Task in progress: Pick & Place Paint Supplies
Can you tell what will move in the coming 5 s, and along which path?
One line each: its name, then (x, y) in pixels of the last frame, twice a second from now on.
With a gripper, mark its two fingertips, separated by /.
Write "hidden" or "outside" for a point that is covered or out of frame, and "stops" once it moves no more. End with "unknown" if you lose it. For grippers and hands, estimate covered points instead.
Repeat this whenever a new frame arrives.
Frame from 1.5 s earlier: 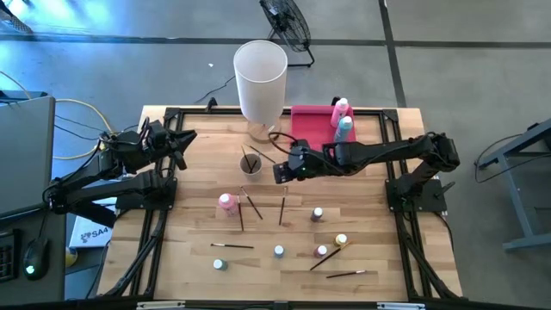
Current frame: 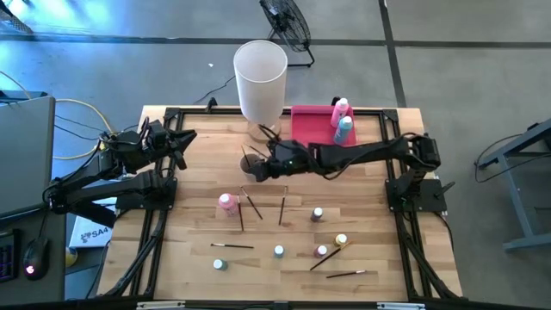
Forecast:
robot's right gripper: (249, 170)/(252, 170) (245, 169)/(248, 168) (247, 182)/(248, 180) (262, 175)/(265, 174) (276, 175)/(280, 175) (276, 178)/(284, 177) (279, 181)/(287, 182) (282, 186)/(289, 186) (281, 187)/(288, 188) (286, 186)/(288, 186) (288, 185)/(288, 185)

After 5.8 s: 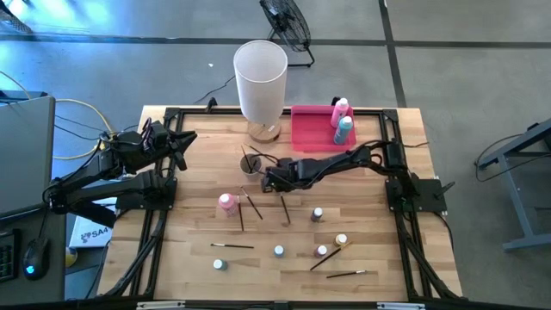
thin dark paintbrush: (284, 205) (283, 197) (276, 186) (259, 170) (256, 167) (253, 164) (251, 162) hidden hidden hidden hidden
robot's right gripper: (278, 185)/(278, 185) (276, 178)/(276, 178) (269, 167)/(269, 167) (254, 143)/(254, 143) (251, 133)/(251, 133) (248, 137)/(248, 137) (245, 143)/(245, 143) (245, 150)/(245, 150) (246, 154)/(246, 154) (244, 158)/(244, 158) (240, 159)/(243, 156)

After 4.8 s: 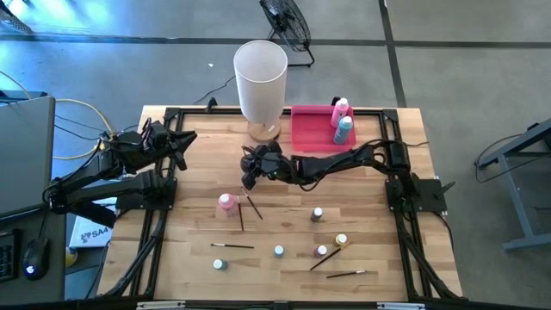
robot's right gripper: (243, 159)/(243, 158) (239, 152)/(244, 146) (250, 134)/(254, 128) (272, 134)/(273, 133) (295, 144)/(295, 144) (299, 153)/(299, 153) (310, 164)/(310, 164) (314, 189)/(314, 189) (314, 188)/(314, 188) (332, 199)/(332, 199) (327, 207)/(329, 206)

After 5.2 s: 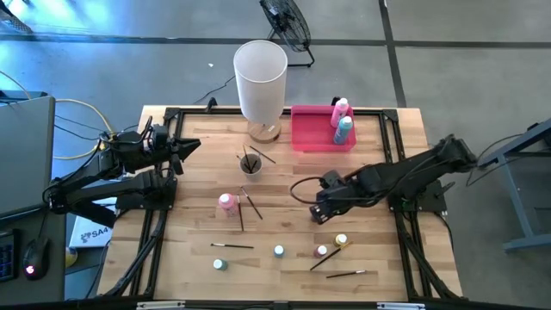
robot's right gripper: (324, 209)/(330, 205) (320, 213)/(327, 209) (316, 210)/(323, 207) (316, 212)/(323, 208) (314, 214)/(321, 210) stops

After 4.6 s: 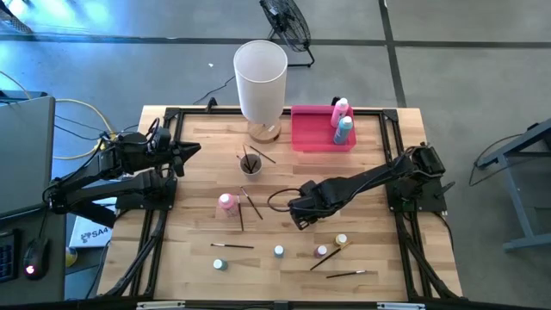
robot's right gripper: (312, 213)/(318, 209) (310, 214)/(317, 209) (312, 217)/(321, 210) (311, 216)/(320, 210) (311, 214)/(317, 209) (311, 214)/(317, 209) (310, 214)/(315, 210) (312, 215)/(317, 211) (313, 202)/(319, 198) (313, 173)/(318, 170) (315, 139)/(320, 137)

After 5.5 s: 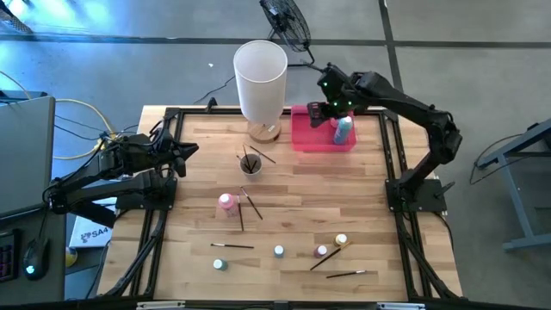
dark paint bottle with white cap: hidden (319, 115) (313, 118) (313, 122) (314, 132) (316, 137) stops
robot's right gripper: (321, 117)/(326, 116) (321, 113)/(326, 112) (315, 113)/(320, 113) (315, 116)/(320, 115) (313, 127)/(318, 125) (319, 133)/(324, 131) (315, 135)/(320, 132) (311, 136)/(316, 134) (310, 136)/(318, 131) (308, 135)/(316, 129) (305, 132)/(314, 126)

